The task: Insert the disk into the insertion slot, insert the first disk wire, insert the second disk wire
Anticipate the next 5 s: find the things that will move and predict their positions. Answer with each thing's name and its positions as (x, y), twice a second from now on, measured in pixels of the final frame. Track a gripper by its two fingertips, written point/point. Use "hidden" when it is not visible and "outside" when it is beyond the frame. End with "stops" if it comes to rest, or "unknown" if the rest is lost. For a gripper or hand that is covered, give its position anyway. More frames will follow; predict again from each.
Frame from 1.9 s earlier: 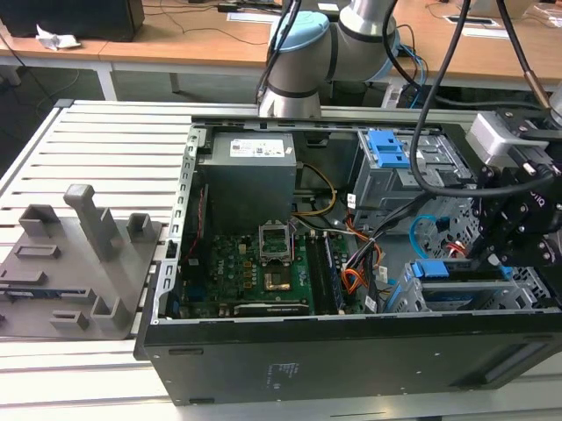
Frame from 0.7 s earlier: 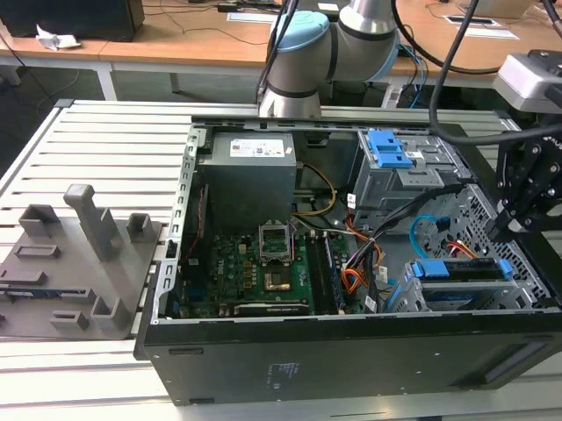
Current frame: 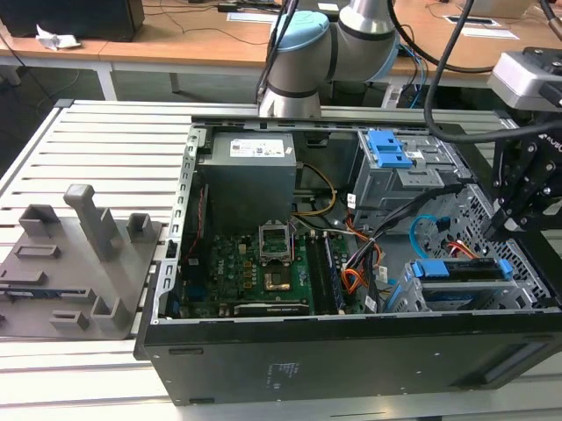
gripper: (492, 234)/(492, 235) (467, 235)/(468, 236) (467, 235)/(467, 236) (467, 235)/(467, 236) (465, 232)/(469, 239) (461, 223)/(474, 247) (461, 222)/(475, 245) (458, 214)/(471, 236) (455, 209)/(468, 230) (453, 206)/(468, 227) (443, 207)/(459, 228)

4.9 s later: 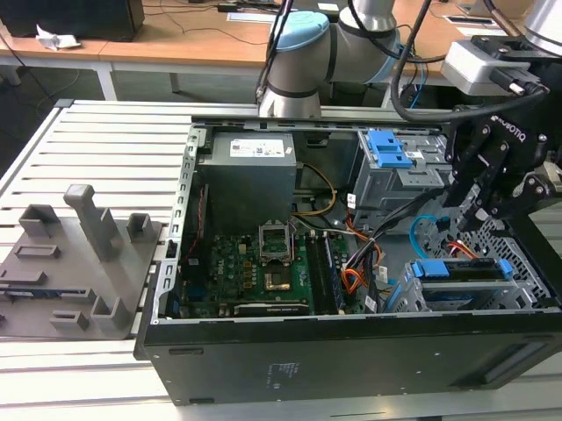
blue SATA data cable: (425, 230) (425, 230) (425, 230) (425, 230) (426, 230) (426, 231) (427, 234) (428, 237) (429, 239) (431, 242) (433, 243)
gripper: (447, 206)/(463, 227) (436, 211)/(451, 232) (432, 216)/(447, 237) (434, 221)/(444, 234) (437, 226)/(440, 230) (440, 231)/(443, 235) (444, 240)/(447, 244) (445, 244)/(448, 248) (447, 247)/(450, 251) (451, 253)/(454, 257) (455, 253)/(458, 258)

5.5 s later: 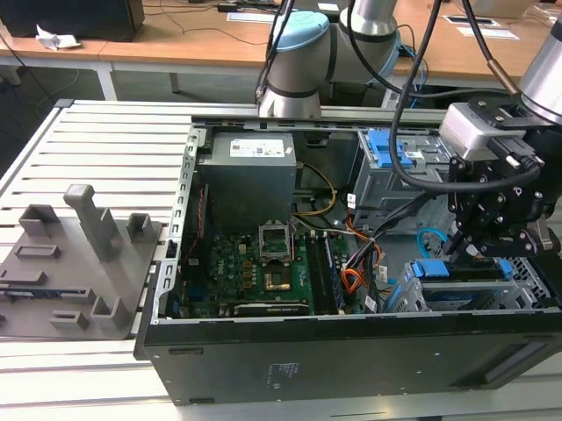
blue SATA data cable: (434, 242) (435, 242) (437, 242) (438, 241) (440, 241) stops

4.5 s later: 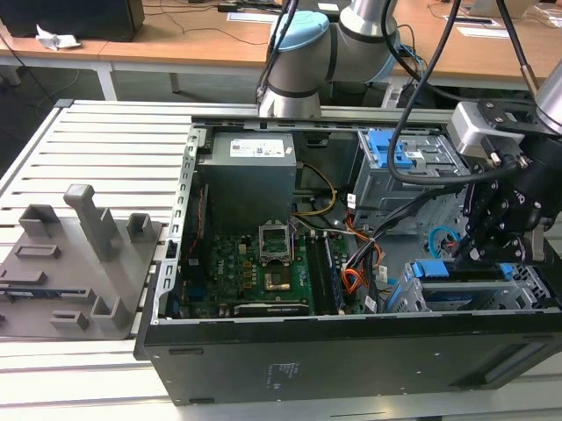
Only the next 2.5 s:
gripper: (462, 258)/(463, 262) (461, 257)/(463, 264) (465, 248)/(469, 258) (474, 242)/(474, 243) (473, 241)/(473, 241) (460, 240)/(460, 240)

